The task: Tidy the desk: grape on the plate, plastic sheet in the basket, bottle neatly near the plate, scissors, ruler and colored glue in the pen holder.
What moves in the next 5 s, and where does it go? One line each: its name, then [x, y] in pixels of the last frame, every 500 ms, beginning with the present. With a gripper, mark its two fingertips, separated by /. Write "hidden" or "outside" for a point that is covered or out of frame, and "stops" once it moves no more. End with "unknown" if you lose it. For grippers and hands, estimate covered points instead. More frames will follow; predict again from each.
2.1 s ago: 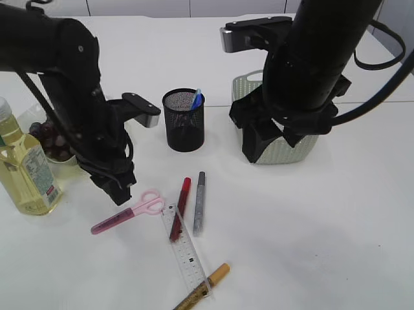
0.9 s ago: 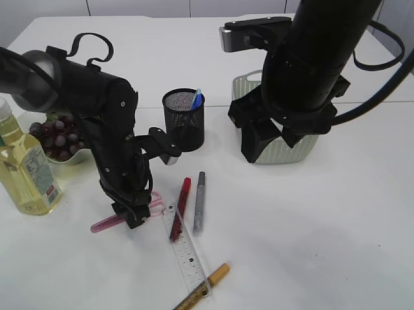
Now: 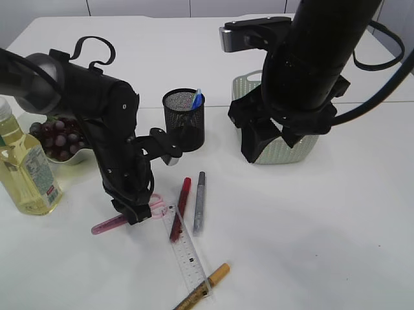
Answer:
pink scissors: [132, 214] [129, 220] [131, 190] [132, 159] [141, 100] [158, 43] [175, 59] [177, 83] [179, 107] [180, 121] [180, 121]
robot's left gripper: [132, 212]/[136, 219] [127, 218]/[132, 223] [119, 194]/[126, 197] [122, 178]/[130, 180] [140, 89]/[147, 90] [162, 46]/[169, 47] [177, 67]/[184, 67] [179, 76]/[186, 76] [178, 79]/[188, 80] [176, 78]/[188, 79] [156, 64]/[169, 65]
robot's right gripper: [250, 155]/[284, 142] [250, 155]/[284, 142] [250, 155]/[284, 142] [251, 156]/[284, 143] [251, 156]/[284, 143] [253, 153]/[286, 139] [260, 151]/[292, 135] [259, 148]/[291, 133] [259, 148]/[291, 133] [259, 148]/[291, 133] [248, 135]/[281, 121]

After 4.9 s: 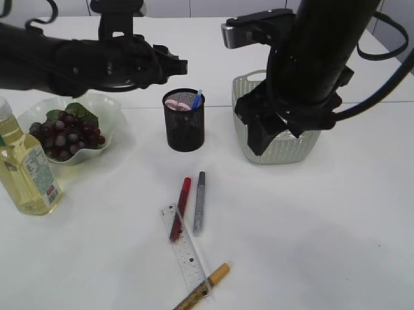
robot's left gripper: [165, 63]/[177, 64] [107, 91]/[121, 94] [81, 111]/[97, 114] [31, 101]/[50, 105] outside outside stops
robot's right gripper: [256, 146]/[288, 131] [219, 123]/[255, 118] [198, 134]/[238, 130] [181, 181]/[221, 175] [165, 236]/[204, 225] [173, 253]/[210, 240] [160, 248]/[196, 237] [170, 256]/[204, 244] [171, 258]/[205, 246] [172, 260]/[206, 247] [179, 259]/[200, 251]

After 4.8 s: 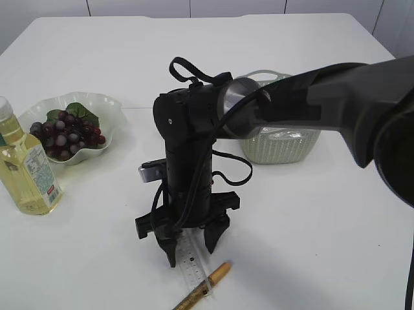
clear plastic ruler: [186, 251] [190, 250] [187, 247] [161, 196] [148, 142] [149, 94] [150, 45] [165, 45] [178, 52] [182, 56] [181, 64]
robot's right gripper: [173, 261]/[206, 249] [181, 258]/[198, 252] [173, 248]/[191, 241] [147, 201]/[164, 191] [113, 123]/[129, 112] [151, 68]/[165, 59] [147, 34]/[161, 25] [168, 48]/[182, 43] [172, 62]/[185, 57] [176, 59]/[189, 55] [176, 71]/[190, 66]

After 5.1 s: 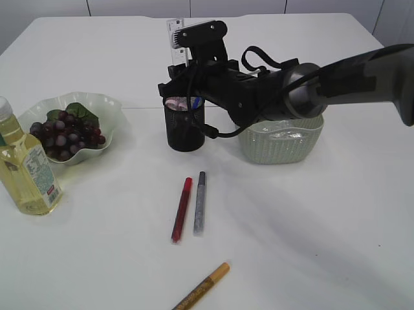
clear plastic ruler: [180, 66] [180, 117] stops
robot's right gripper: [175, 72]/[191, 67] [174, 77]/[194, 71] [176, 49]/[200, 47] [180, 107]/[206, 109] [201, 163]/[230, 167] [204, 171]/[231, 175] [199, 175]/[226, 178] [188, 176]/[213, 178] [198, 189]/[223, 189] [198, 198]/[222, 198] [196, 203]/[221, 204]

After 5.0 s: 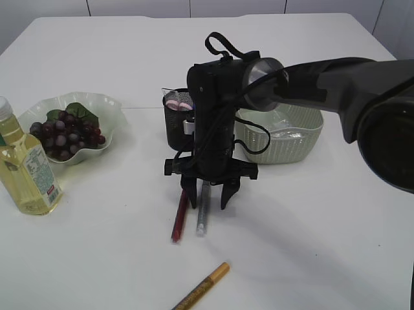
silver glitter glue pen: [204, 203] [209, 204] [203, 202] [175, 173] [165, 114] [185, 64] [202, 36] [185, 36] [182, 52] [182, 61] [182, 92]
robot's right gripper: [196, 203]/[221, 204] [205, 203]/[213, 203] [204, 200]/[207, 199] [178, 182]/[180, 181] [144, 107]/[146, 106] [229, 71]/[232, 70] [207, 36]/[209, 35] [186, 38]/[189, 38] [184, 57]/[186, 57] [184, 61]/[187, 61] [182, 69]/[191, 67]

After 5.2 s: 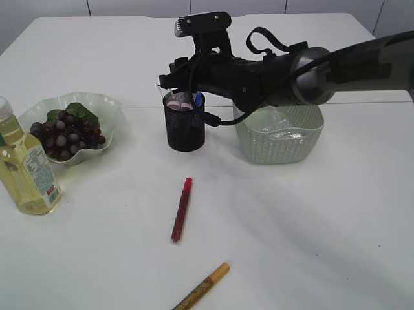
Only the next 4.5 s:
robot's right gripper: [178, 69]/[194, 65] [177, 51]/[196, 48] [175, 80]/[196, 81] [189, 121]/[212, 124] [185, 173]/[209, 175] [166, 174]/[187, 177] [163, 175]/[184, 177] [173, 183]/[193, 184] [174, 187]/[194, 188] [173, 187]/[194, 188]

